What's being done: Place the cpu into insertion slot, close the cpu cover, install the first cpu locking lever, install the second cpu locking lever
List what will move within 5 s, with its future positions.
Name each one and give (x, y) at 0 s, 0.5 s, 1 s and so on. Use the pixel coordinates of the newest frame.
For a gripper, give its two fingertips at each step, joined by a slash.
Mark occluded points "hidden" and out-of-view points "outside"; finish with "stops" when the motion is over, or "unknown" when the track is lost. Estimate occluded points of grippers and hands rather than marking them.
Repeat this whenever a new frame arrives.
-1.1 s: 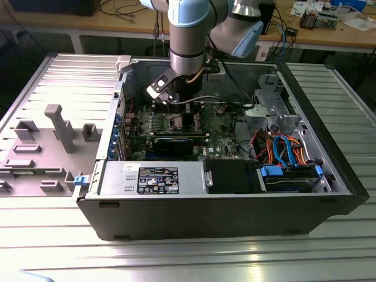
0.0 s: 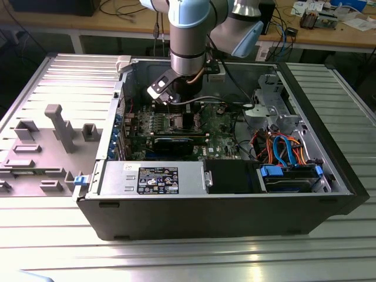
gripper: (187, 130)/(185, 117) (187, 129)/(186, 116) (187, 126)/(186, 114) (187, 125)/(186, 112) (187, 122)/(186, 116) (187, 119)/(187, 119) stops

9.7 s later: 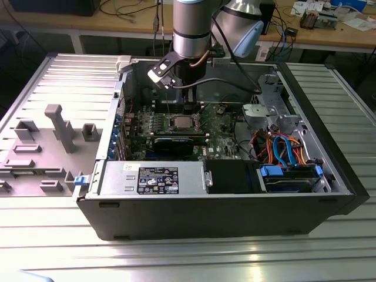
gripper: (187, 113)/(187, 113) (188, 112)/(188, 112) (188, 111)/(188, 111) (188, 110)/(188, 110) (188, 109)/(188, 109) (188, 108)/(188, 108) (188, 107)/(188, 107) stops

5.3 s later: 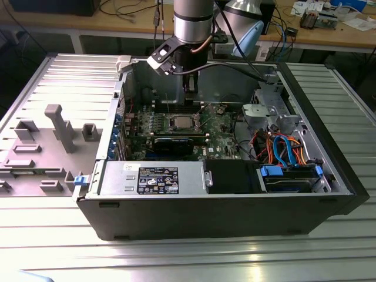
gripper: (188, 105)/(188, 105) (188, 105)/(188, 105) (189, 105)/(189, 104) (189, 104)/(189, 104) (189, 104)/(189, 104) (190, 104)/(190, 104) (192, 104)/(192, 104) (193, 104)/(193, 104) (195, 104)/(195, 104) stops

